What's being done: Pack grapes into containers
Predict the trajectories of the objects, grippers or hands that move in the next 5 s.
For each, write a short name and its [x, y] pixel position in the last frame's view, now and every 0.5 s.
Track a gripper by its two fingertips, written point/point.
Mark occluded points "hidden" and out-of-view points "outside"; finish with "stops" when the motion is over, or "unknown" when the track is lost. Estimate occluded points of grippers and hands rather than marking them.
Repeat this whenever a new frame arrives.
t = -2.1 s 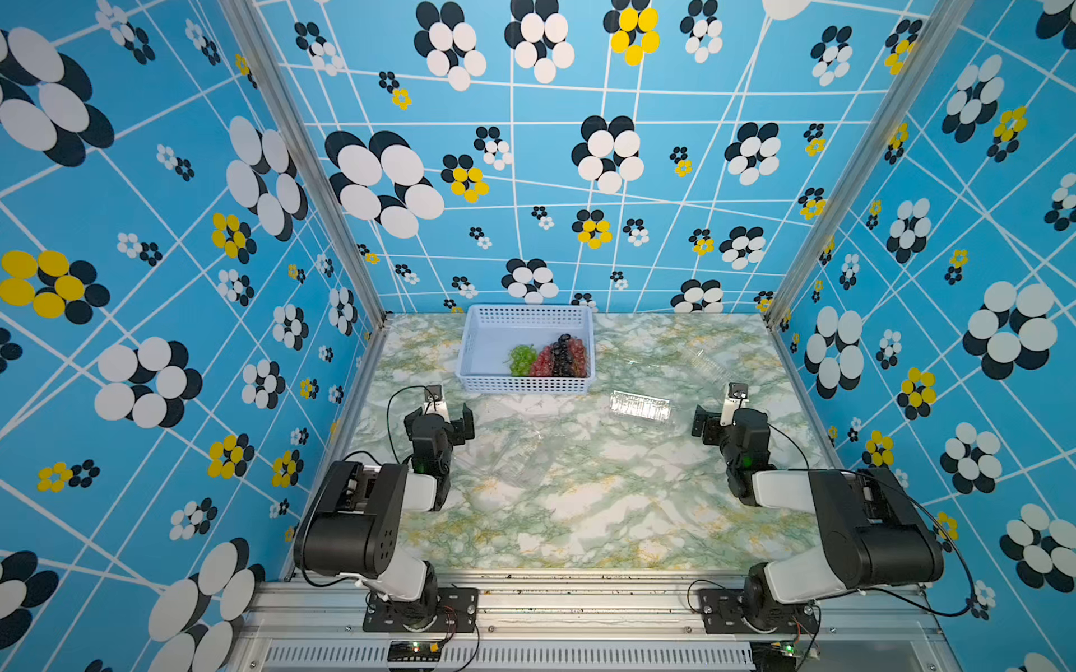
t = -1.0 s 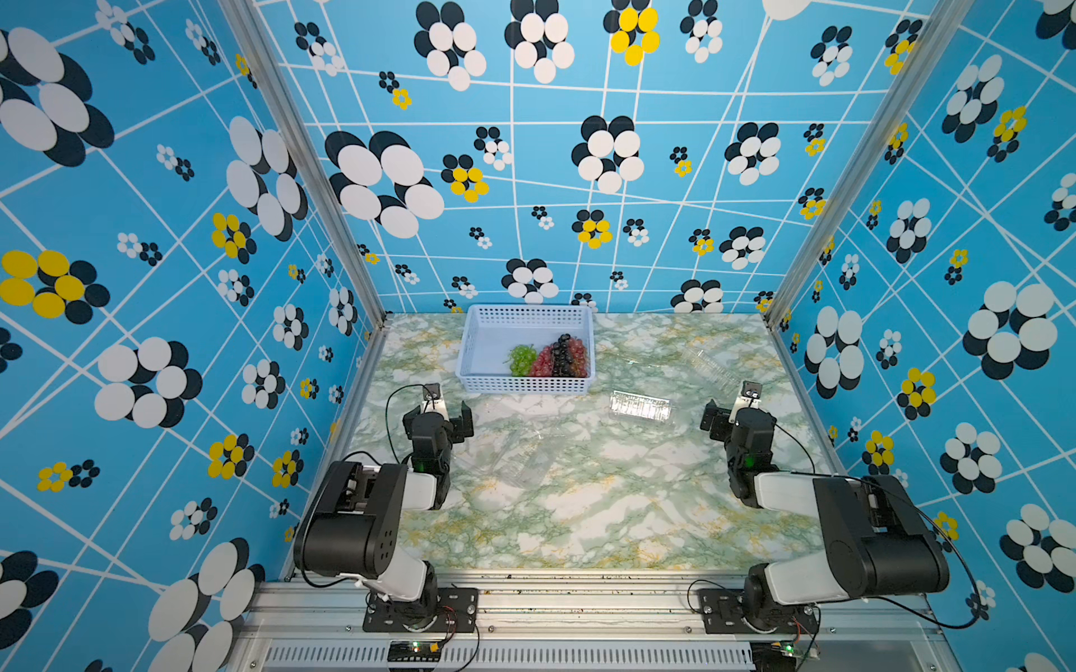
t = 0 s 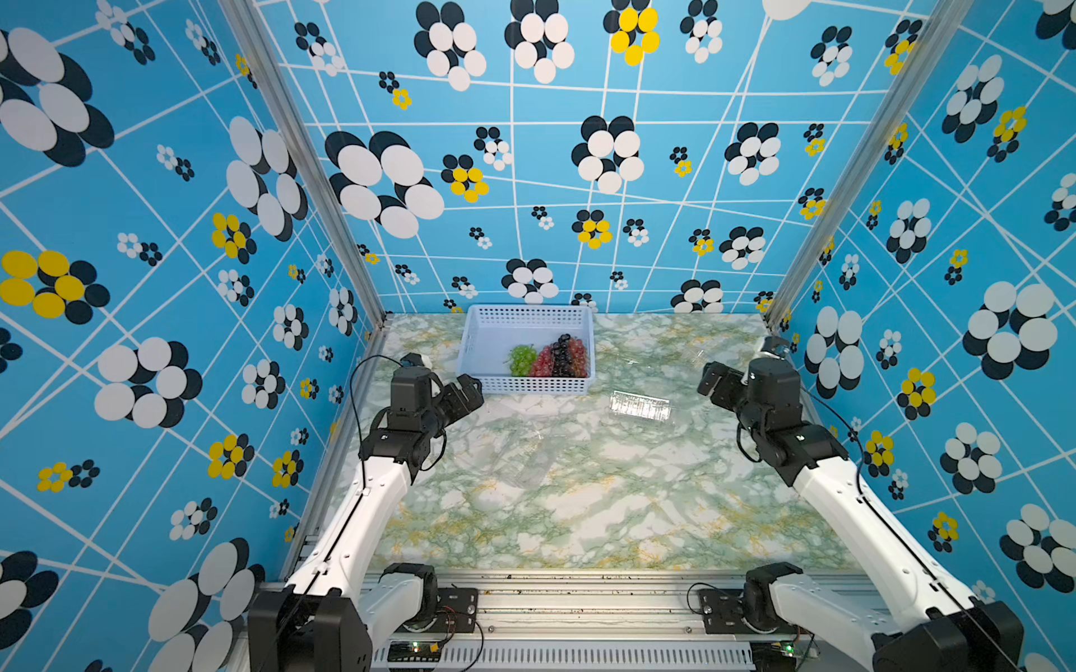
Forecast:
light blue perforated basket: [526, 348] [526, 348] [526, 348] [526, 348] [526, 348] [526, 348] [526, 348] [526, 348] [535, 349] [554, 353] [578, 358]
black grape bunch: [562, 354] [562, 354] [562, 354] [562, 354] [562, 354] [562, 354] hidden [562, 354] [568, 356] [585, 356] [609, 356]
green grape bunch: [521, 360] [521, 360] [521, 360] [521, 360] [521, 360] [521, 360] [521, 360] [521, 360] [529, 362] [548, 366] [573, 371]
crimson grape bunch: [543, 363] [543, 363] [543, 363] [543, 363] [543, 363] [543, 363] [543, 363] [543, 363] [551, 364] [570, 366] [595, 370]
brownish red grape bunch: [577, 356] [577, 356] [577, 356] [577, 356] [577, 356] [577, 356] hidden [577, 356] [583, 356] [601, 356] [624, 356]
clear ribbed plastic container: [639, 407] [639, 407] hidden [639, 407] [639, 407] [639, 407] [639, 407] [639, 407] [640, 407] [649, 410] [664, 415]
robot's left gripper: [447, 400]/[480, 381] [461, 422]/[494, 403] [464, 431]/[497, 413] [463, 437]/[496, 419] [464, 437]/[497, 419] [465, 439]/[497, 420] [474, 437]/[507, 420] [491, 430]/[528, 420] [486, 416]/[525, 407] [482, 414]/[518, 400] [499, 400]/[533, 387]
robot's right gripper: [707, 367]/[749, 384] [564, 396]/[606, 388] [551, 422]/[585, 415] [557, 437]/[576, 434] [540, 425]/[545, 425] [527, 409]/[543, 404] [566, 348]/[605, 342] [583, 350]/[612, 346] [593, 360]/[606, 357] [623, 370]/[631, 370] [639, 362]/[665, 363]

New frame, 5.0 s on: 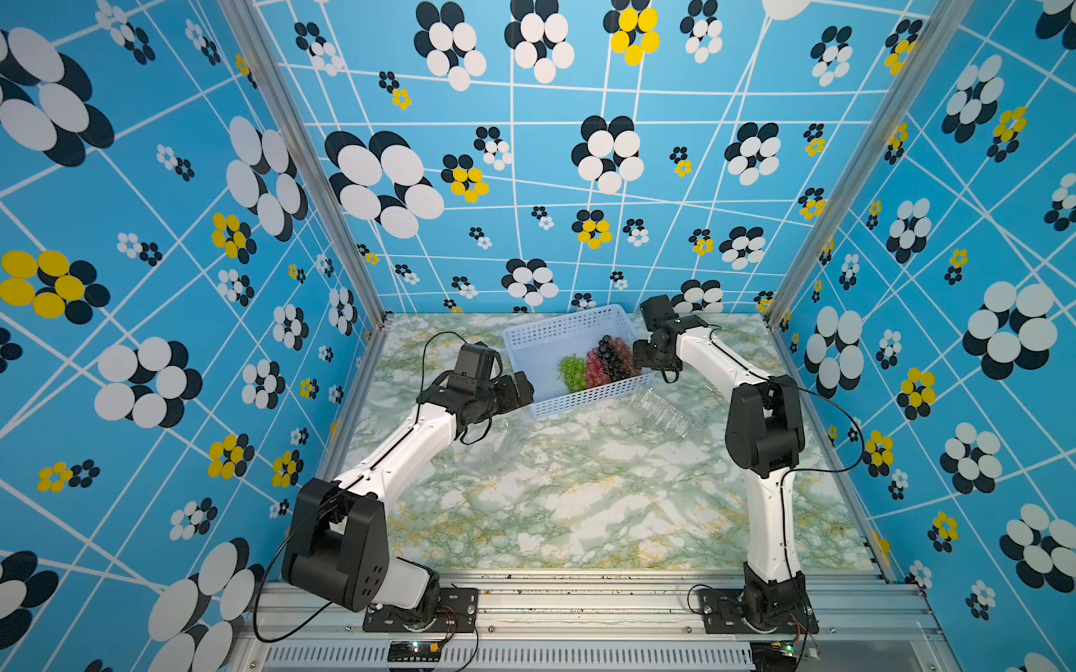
black grape bunch: [609, 356] [610, 358] [610, 358] [610, 358] [610, 358] [610, 358] [610, 358] [610, 358] [601, 349] [578, 344] [557, 348]
robot's left gripper: [499, 400]/[533, 387] [503, 389]/[537, 376] [499, 391]/[533, 378] [500, 391]/[533, 378] [499, 391]/[532, 378] [497, 395]/[531, 382] [492, 394]/[525, 381] [479, 396]/[512, 380] [476, 399]/[508, 383] [478, 410]/[510, 392] [501, 429]/[531, 413]
robot's right gripper: [639, 362]/[665, 363] [606, 335]/[626, 333] [604, 357]/[615, 356] [604, 359]/[612, 358] [604, 361]/[609, 361] [604, 363]/[609, 363] [606, 363]/[607, 363] [600, 347]/[600, 347] [589, 322]/[590, 322] [576, 310]/[577, 310] [562, 299]/[563, 299]

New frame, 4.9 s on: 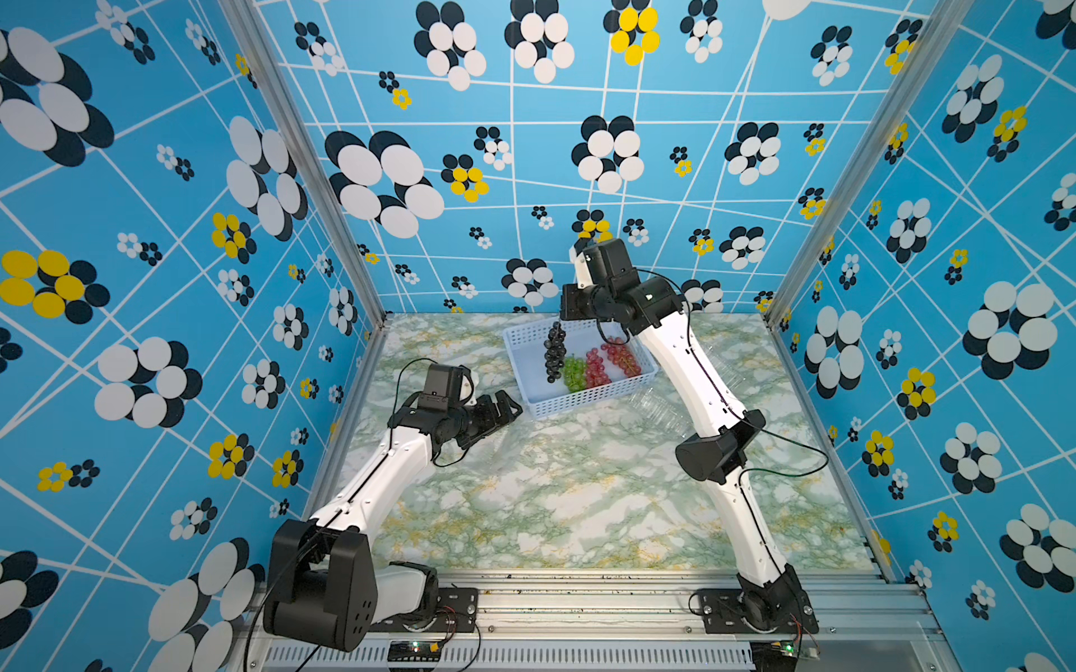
black grape bunch: [555, 349] [565, 341] [571, 340] [585, 336] [588, 331] [599, 331] [574, 342] [551, 359] [522, 396] [512, 408] [533, 415]
robot's left gripper: [492, 426]/[522, 408] [524, 439]/[554, 425] [553, 427]/[582, 414] [550, 418]/[579, 405] [552, 387]/[581, 376] [540, 385]/[568, 373] [523, 385]/[550, 370] [486, 379]/[512, 361] [468, 404]/[495, 384] [464, 412]/[491, 392] [463, 412]/[491, 393]
robot's right gripper: [563, 302]/[564, 302] [564, 299]/[564, 299] [567, 296]/[567, 296] [590, 288]/[591, 289] [596, 286]/[597, 286] [598, 285]/[599, 286] [580, 295]/[581, 295] [548, 312]/[549, 312] [513, 350]/[514, 350] [509, 373]/[510, 373] [523, 381]/[524, 381]

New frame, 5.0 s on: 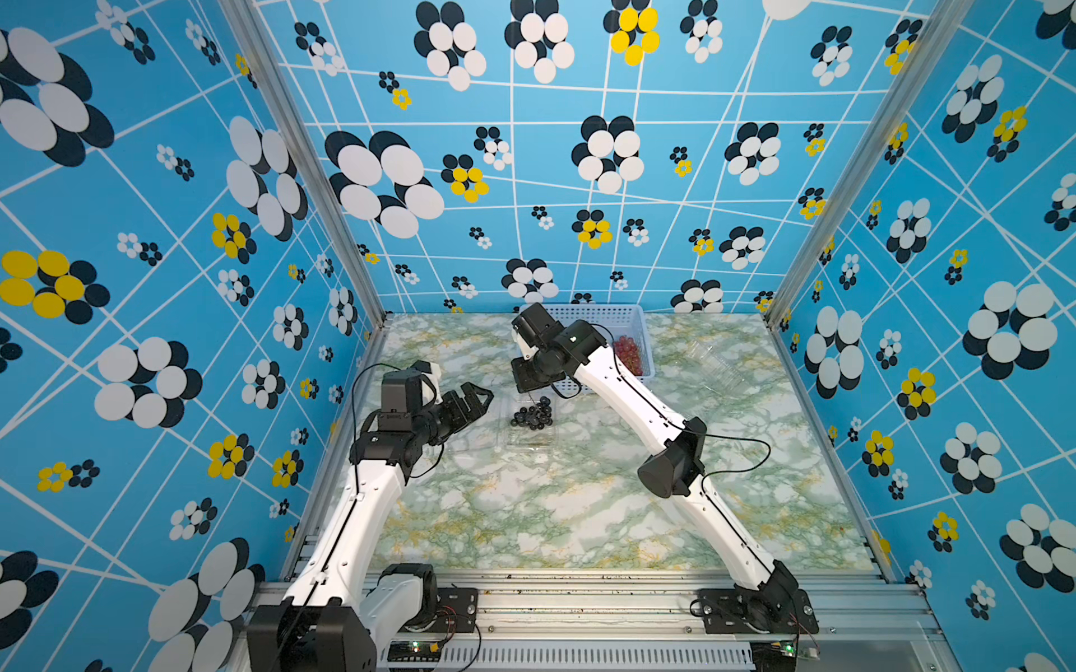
robot's left gripper: [463, 412]/[491, 393] [463, 412]/[491, 394] [464, 414]/[492, 395] [464, 414]/[492, 395] [464, 414]/[492, 395] [465, 418]/[493, 398] [476, 421]/[505, 404] [484, 424]/[514, 407] [484, 423]/[514, 406] [464, 423]/[493, 403] [462, 425]/[491, 404]
robot's right gripper: [523, 381]/[524, 381] [528, 395]/[529, 395] [526, 394]/[529, 394] [522, 394]/[535, 390] [516, 377]/[544, 370] [511, 376]/[539, 369] [549, 350]/[585, 342] [620, 332]/[661, 323] [589, 398]/[624, 390] [535, 422]/[567, 415] [520, 419]/[552, 414]

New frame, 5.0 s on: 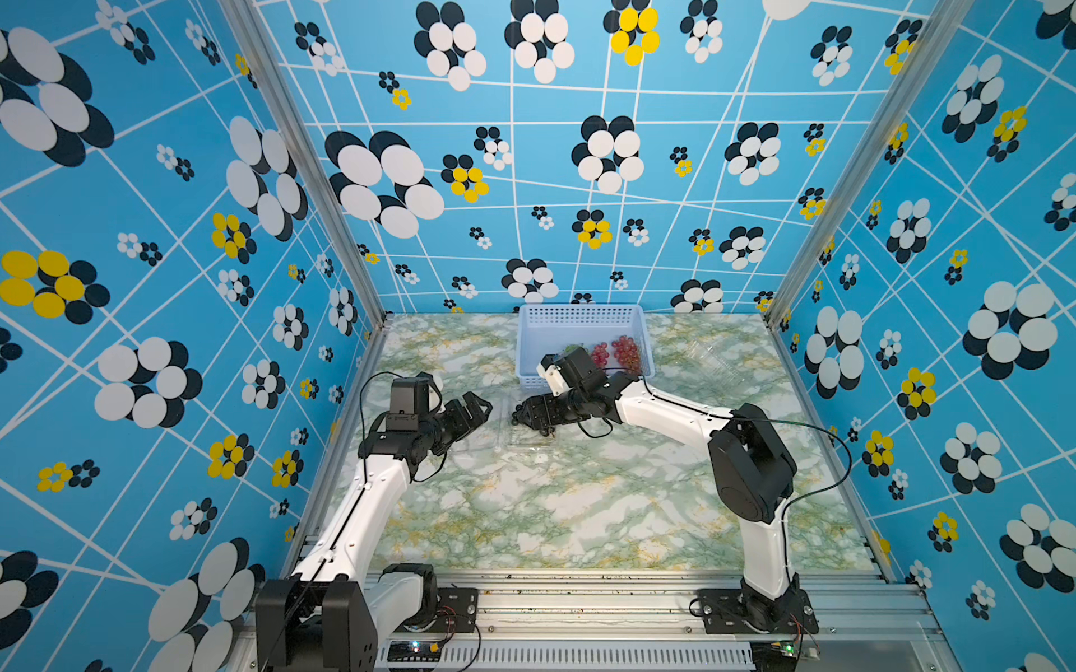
robot's left gripper: [462, 425]/[491, 404] [460, 426]/[488, 404] [459, 426]/[487, 404] [459, 426]/[487, 404] [450, 434]/[476, 409] [439, 448]/[465, 419] [436, 439]/[464, 413] [446, 422]/[473, 401] [463, 412]/[489, 395] [470, 411]/[497, 394] [473, 411]/[502, 396]
robot's right gripper: [520, 420]/[552, 414] [506, 420]/[538, 415] [492, 427]/[524, 421] [496, 404]/[528, 399] [536, 398]/[570, 396] [548, 415]/[582, 414] [538, 412]/[571, 411] [536, 413]/[567, 412] [535, 419]/[567, 418] stops

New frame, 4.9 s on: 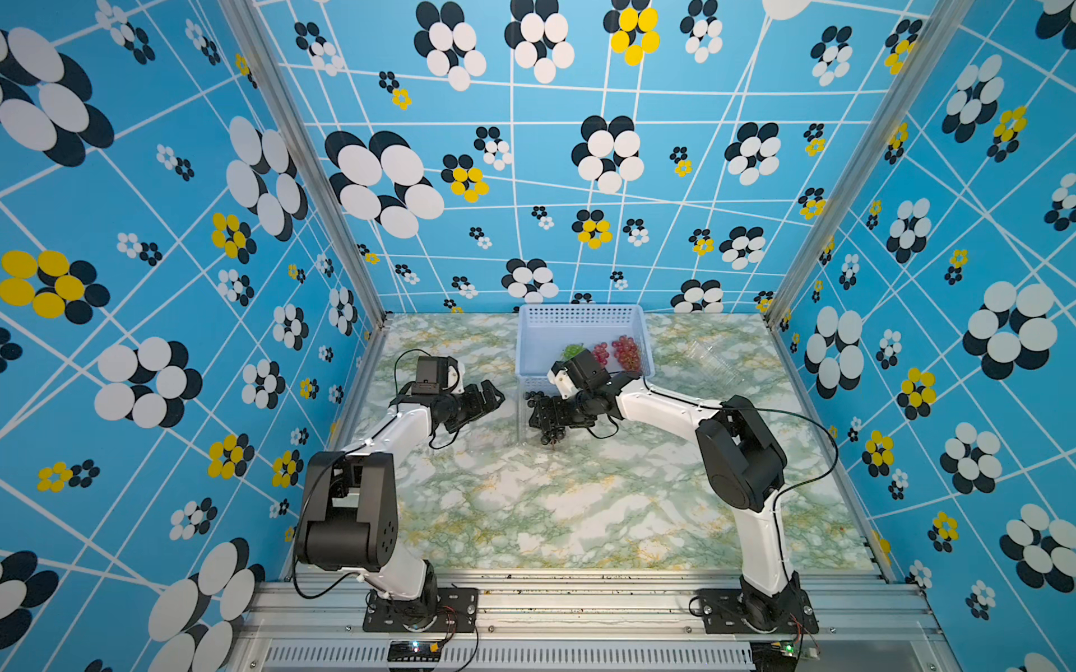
black grape bunch: [548, 420] [549, 420] [551, 421] [543, 424] [526, 427] stops
robot's left gripper: [474, 411]/[503, 395] [470, 416]/[500, 400] [469, 414]/[499, 397] [474, 409]/[503, 393] [477, 403]/[505, 388] [498, 406]/[527, 393] [510, 405]/[539, 394] [510, 417]/[538, 402] [509, 418]/[536, 402] [500, 418]/[527, 402] [484, 415]/[512, 398]
robot's right gripper: [530, 423]/[562, 422] [532, 420]/[565, 418] [534, 419]/[569, 416] [527, 423]/[561, 421] [510, 423]/[544, 422] [539, 398]/[574, 400] [541, 370]/[575, 374] [551, 385]/[584, 389] [547, 410]/[577, 414] [534, 422]/[560, 426] [524, 420]/[544, 425]

